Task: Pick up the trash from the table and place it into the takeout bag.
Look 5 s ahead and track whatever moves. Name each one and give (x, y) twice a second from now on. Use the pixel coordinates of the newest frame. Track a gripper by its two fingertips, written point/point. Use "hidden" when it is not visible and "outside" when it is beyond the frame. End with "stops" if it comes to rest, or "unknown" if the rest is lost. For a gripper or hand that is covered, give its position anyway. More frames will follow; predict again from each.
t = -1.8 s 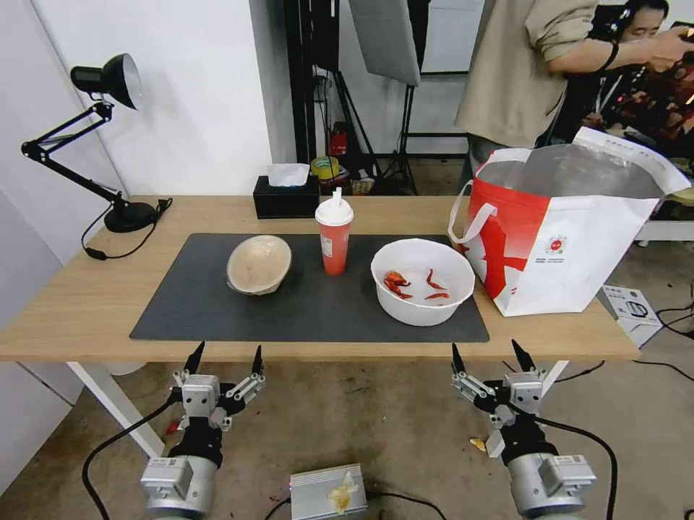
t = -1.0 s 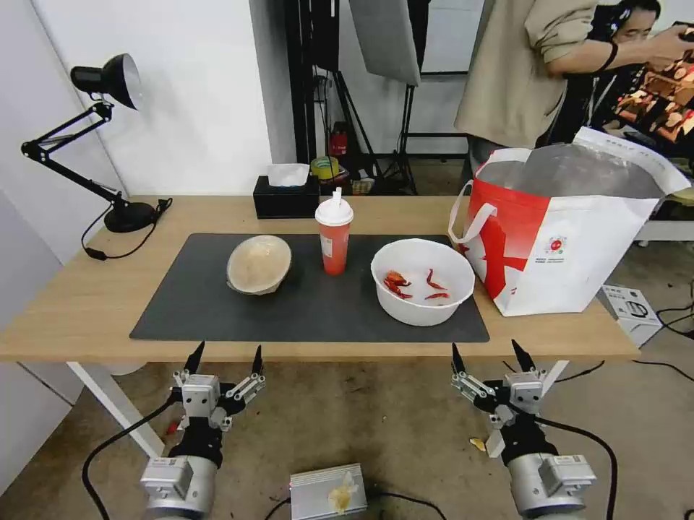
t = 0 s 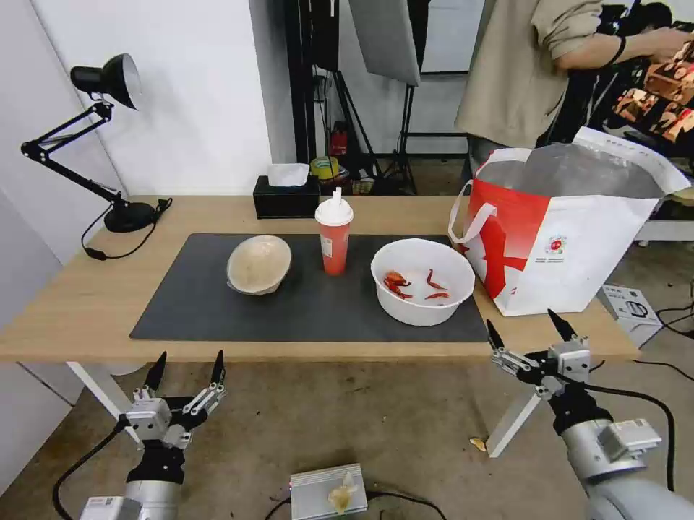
white plastic bowl with food scraps: (422, 282) (422, 282) (422, 282) (422, 282) (422, 282) (422, 282) (422, 282) (422, 282) (419, 275) (422, 266) (427, 265)
robot's left gripper: (163, 357)/(221, 354) (176, 350)/(234, 350) (188, 343)/(245, 344) (183, 341)/(239, 341) (186, 344)/(239, 344) (185, 346)/(238, 347) stops
robot's right gripper: (551, 313)/(490, 322) (511, 291)/(458, 311) (480, 255)/(435, 284) (449, 244)/(412, 274) (422, 250)/(392, 279) (412, 266)/(390, 299) (409, 278)/(390, 311) (413, 283)/(393, 315) (412, 283)/(392, 313) (407, 286)/(389, 312) (400, 293)/(393, 303)

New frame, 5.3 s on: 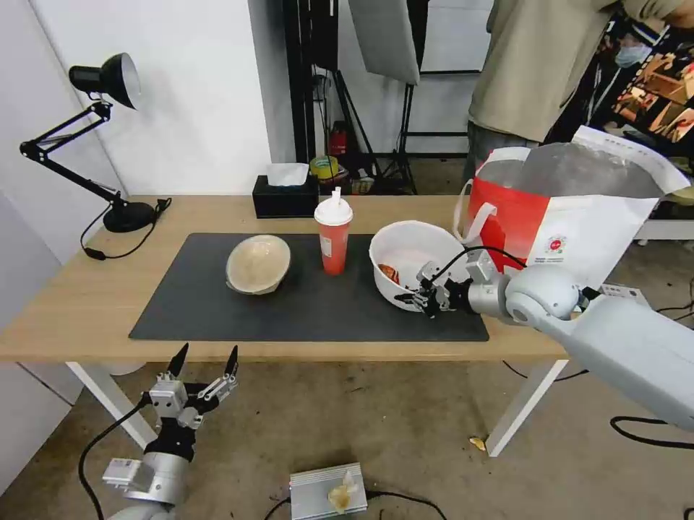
white plastic bowl with food scraps: (420, 266) (424, 269) (426, 259) (430, 247) (442, 235) (475, 207) (525, 152) (584, 126) (644, 101) (632, 109) (612, 121)
robot's left gripper: (186, 348)/(237, 349) (185, 347)/(236, 349) (187, 347)/(238, 349) (187, 346)/(238, 348) (188, 346)/(240, 349) (192, 346)/(245, 351) (194, 343)/(247, 351) (196, 340)/(249, 350) (204, 340)/(256, 352) (213, 345)/(266, 358) (223, 353)/(274, 366)
robot's right gripper: (397, 299)/(397, 299) (395, 295)/(395, 295) (393, 282)/(393, 282) (397, 271)/(397, 271) (406, 263)/(406, 263) (429, 250)/(429, 250) (479, 189)/(478, 189) (544, 139)/(543, 139) (589, 128)/(589, 128) (581, 133)/(581, 133) (563, 139)/(563, 139)

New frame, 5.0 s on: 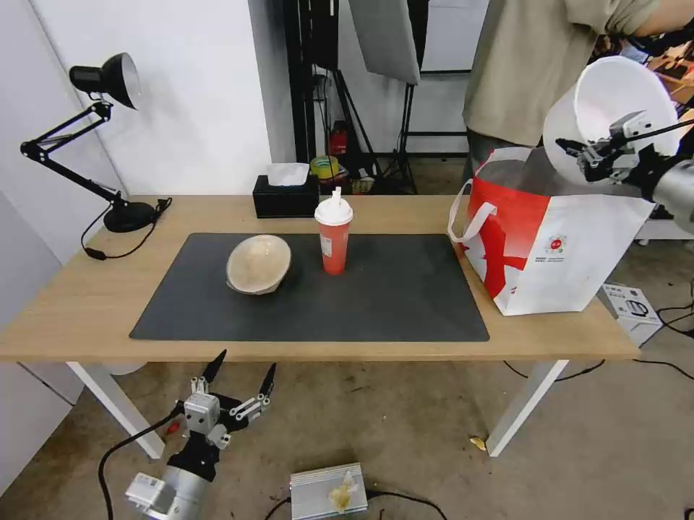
white plastic bowl with food scraps: (612, 121) (594, 126) (587, 128) (584, 133) (578, 139) (568, 156) (555, 179) hidden hidden hidden hidden
robot's left gripper: (223, 353)/(274, 366) (223, 358)/(274, 371) (226, 361)/(275, 374) (225, 361)/(274, 374) (226, 363)/(275, 375) (227, 363)/(276, 375) (227, 361)/(276, 373) (228, 358)/(277, 371) (222, 357)/(272, 369) (206, 347)/(260, 357) (206, 333)/(262, 346)
robot's right gripper: (563, 139)/(563, 139) (543, 141)/(543, 141) (541, 141)/(541, 141) (536, 146)/(536, 146) (534, 150)/(534, 150) (537, 148)/(526, 153) (551, 140)/(517, 157) (565, 132)/(520, 156) (575, 131)/(527, 156) (570, 138)/(519, 162) (550, 163)/(499, 190)

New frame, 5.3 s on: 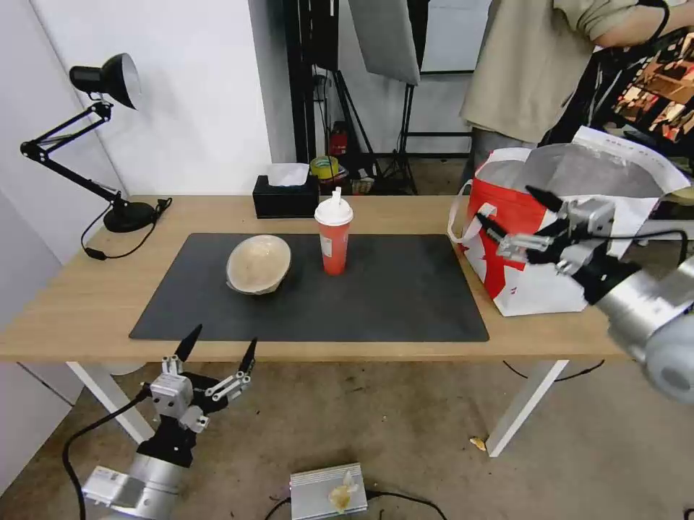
robot's left gripper: (197, 329)/(254, 342) (183, 322)/(243, 336) (172, 317)/(232, 330) (179, 320)/(238, 335) (187, 326)/(244, 342) (178, 330)/(236, 346) (158, 336)/(221, 351) (155, 341)/(217, 355) (144, 346)/(208, 357) (127, 355)/(193, 362) (126, 356)/(191, 362)
robot's right gripper: (525, 192)/(475, 218) (497, 235)/(447, 261) (483, 288)/(434, 315) (478, 311)/(427, 338) (480, 308)/(429, 335) (478, 301)/(428, 328) (464, 290)/(418, 316) (432, 287)/(393, 314) (403, 268)/(367, 294) (377, 259)/(343, 282) (360, 248)/(327, 270)

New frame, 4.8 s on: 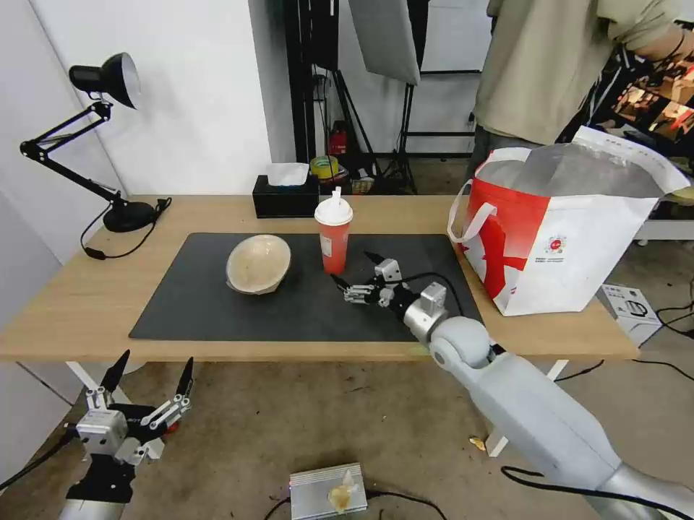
red cup with white lid: (334, 233) (334, 233) (334, 233) (334, 233) (334, 233) (334, 233) (335, 232) (338, 230) (342, 227) (346, 223) (344, 221)
robot's left gripper: (126, 356)/(192, 362) (126, 359)/(191, 364) (131, 361)/(193, 366) (133, 362)/(194, 368) (132, 367)/(193, 372) (135, 368)/(194, 373) (137, 370)/(196, 375) (139, 370)/(198, 375) (141, 370)/(199, 376) (137, 373)/(196, 378) (135, 375)/(194, 380)
robot's right gripper: (366, 253)/(333, 276) (357, 245)/(324, 265) (353, 242)/(321, 261) (355, 240)/(323, 257) (353, 238)/(321, 255) (348, 237)/(316, 254) (349, 234)/(318, 250) (357, 232)/(325, 248) (354, 232)/(324, 246) (341, 233)/(329, 237) (339, 231)/(336, 232)

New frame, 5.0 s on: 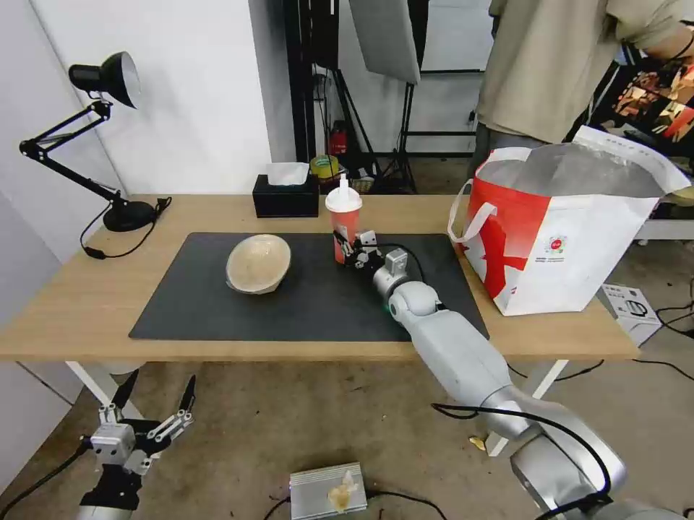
red cup with white lid: (344, 221) (349, 175) (374, 104) (432, 42) (503, 34) (552, 69) (567, 107) (563, 123) (552, 134) (544, 152) (547, 158)
robot's right gripper: (338, 230)/(336, 231) (340, 191)/(337, 193) (353, 129)/(349, 130) (418, 57)/(414, 60) (501, 54)/(498, 58) (551, 89)/(548, 93) (581, 129)/(579, 133) (579, 139)/(578, 143) (570, 141)/(568, 145) (564, 161)/(563, 164) (570, 162)/(566, 175)

